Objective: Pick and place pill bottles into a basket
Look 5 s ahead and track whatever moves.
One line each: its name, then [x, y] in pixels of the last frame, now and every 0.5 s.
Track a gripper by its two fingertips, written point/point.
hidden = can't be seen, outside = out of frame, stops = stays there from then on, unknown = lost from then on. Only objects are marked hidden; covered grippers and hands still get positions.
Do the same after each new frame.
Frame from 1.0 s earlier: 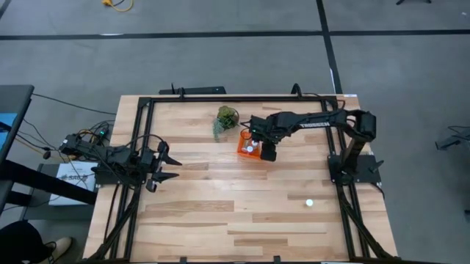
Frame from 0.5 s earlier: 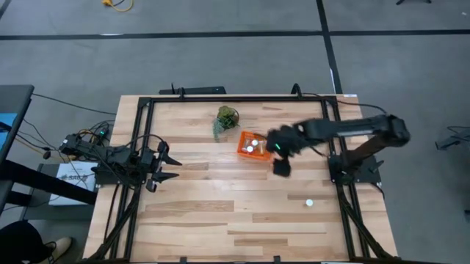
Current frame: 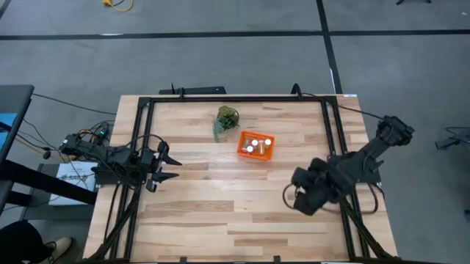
robot's right gripper: [298, 192]/[304, 179] [307, 204]/[315, 193] [310, 206]/[318, 197] [306, 207]/[315, 198] [306, 205]/[311, 199] [307, 207]/[311, 203] [289, 196]/[291, 192] [260, 149]/[262, 145] [256, 151]/[257, 147] stops

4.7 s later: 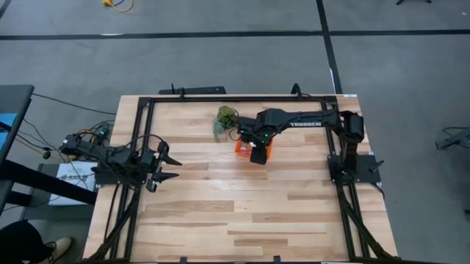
robot's right gripper: [258, 153]/[259, 144] [246, 160]/[246, 148] [271, 172]/[266, 159] [305, 176]/[297, 161] [319, 180]/[312, 165] [307, 181]/[301, 167] [296, 172]/[293, 158] stops

